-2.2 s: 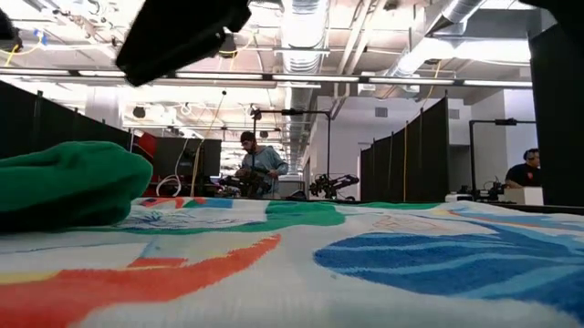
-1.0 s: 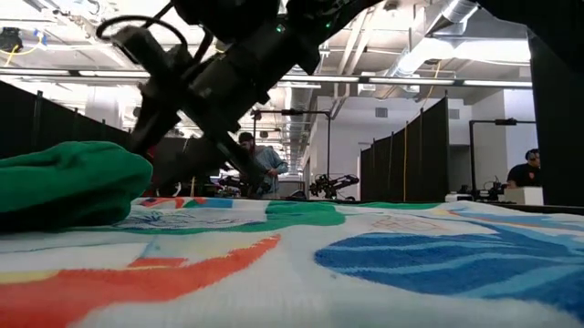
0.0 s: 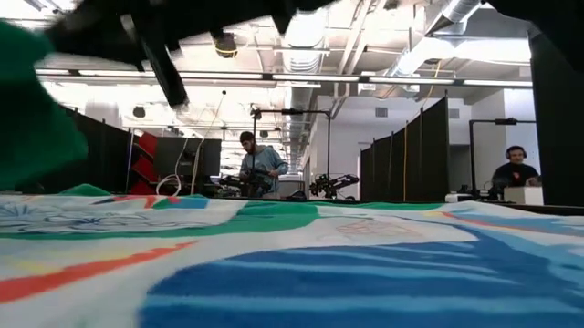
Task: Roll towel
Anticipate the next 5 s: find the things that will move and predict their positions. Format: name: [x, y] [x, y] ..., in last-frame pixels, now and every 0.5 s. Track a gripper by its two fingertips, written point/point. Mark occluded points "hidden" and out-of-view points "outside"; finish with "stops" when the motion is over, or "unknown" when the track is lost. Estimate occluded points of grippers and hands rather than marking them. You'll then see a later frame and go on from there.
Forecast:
colorful dinosaur print towel: [272, 250] [275, 251] [278, 253] [280, 254] [281, 254] [296, 255] [302, 245] [301, 253] [301, 255] [301, 255] [305, 251]
right gripper: [33, 38]/[40, 46] [71, 143]/[80, 153] [126, 214]/[137, 226] [207, 235]/[220, 248] [259, 247]/[273, 265] [257, 245]/[266, 261] [251, 244]/[258, 255] [200, 173]/[189, 153] [38, 79]/[37, 88] [34, 160]/[41, 171] [110, 210]/[123, 218]

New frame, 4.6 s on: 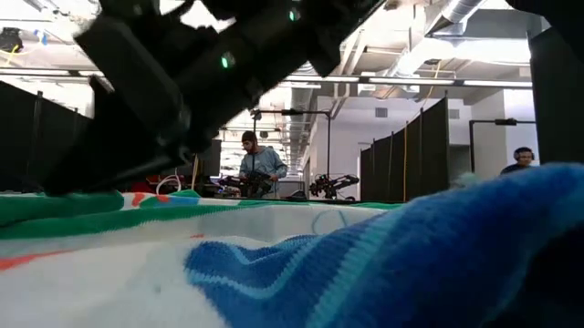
colorful dinosaur print towel: [301, 255] [306, 250] [303, 251] [292, 260] [290, 262] stops
right gripper: [43, 185]/[51, 194] [127, 216]/[141, 224] [0, 158]/[9, 169] outside outside [5, 44]/[22, 80] outside outside outside outside outside

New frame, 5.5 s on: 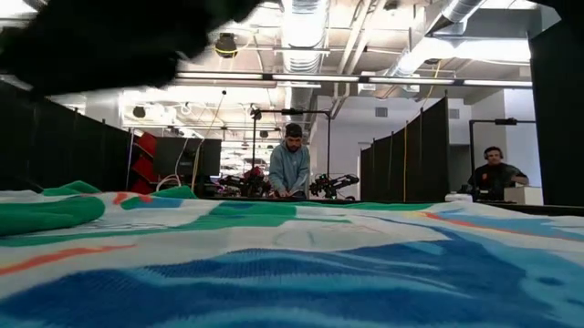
left gripper: outside outside [102, 188]/[115, 189] [137, 179]/[148, 179] [154, 175]/[165, 176] [151, 127]/[177, 124] outside outside outside outside outside
right gripper: [0, 66]/[33, 96] [358, 155]/[372, 149] [458, 218]/[478, 220] [459, 198]/[474, 200] [432, 176]/[441, 179] [445, 155]/[462, 152] outside outside outside outside outside

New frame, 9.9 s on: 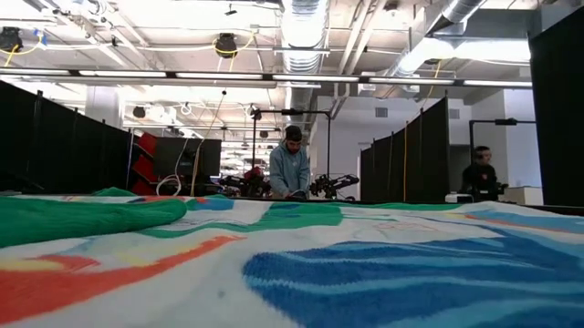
colorful dinosaur print towel: [287, 263] [287, 263] [289, 239] [292, 178] [294, 134] [290, 159] [291, 175] [299, 181] [305, 182] [311, 188] [308, 192]
left gripper: outside outside outside outside outside outside [153, 124]/[158, 124] [180, 139]/[185, 139] [195, 136]/[200, 136] [197, 157]/[202, 157] [198, 164]/[203, 163]
right gripper: outside outside outside outside outside outside [478, 138]/[483, 138] [466, 154]/[471, 154] [459, 158]/[464, 158] [449, 161]/[453, 161] [443, 175]/[448, 175]

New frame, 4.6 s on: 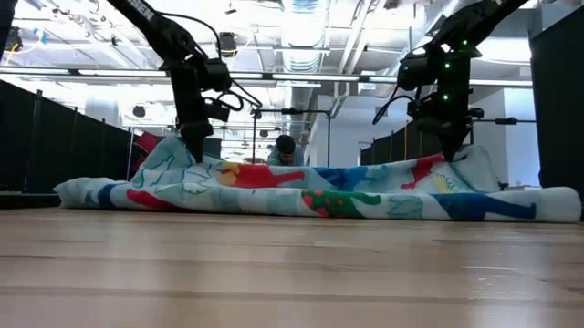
colorful dinosaur print towel: [312, 190] [306, 193] [306, 198] [310, 201] [311, 202] [312, 202] [312, 202] [308, 203] [303, 204] [295, 204] [285, 205]
left gripper: [197, 163]/[202, 162] [198, 164]/[203, 163] [193, 166]/[199, 165] [190, 174]/[199, 173] [186, 186]/[196, 186] [169, 191]/[179, 190] [169, 191]/[179, 190] [162, 189]/[172, 189] [155, 188]/[165, 187] [131, 186]/[142, 185] [96, 186]/[107, 184]
right gripper: [446, 161]/[451, 161] [442, 179]/[447, 179] [443, 181]/[449, 179] [449, 176]/[456, 173] [476, 198]/[484, 197] [528, 212]/[535, 211] [554, 210]/[562, 209] [524, 188]/[532, 187] [495, 167]/[502, 165] [473, 168]/[480, 166] [457, 184]/[464, 182]

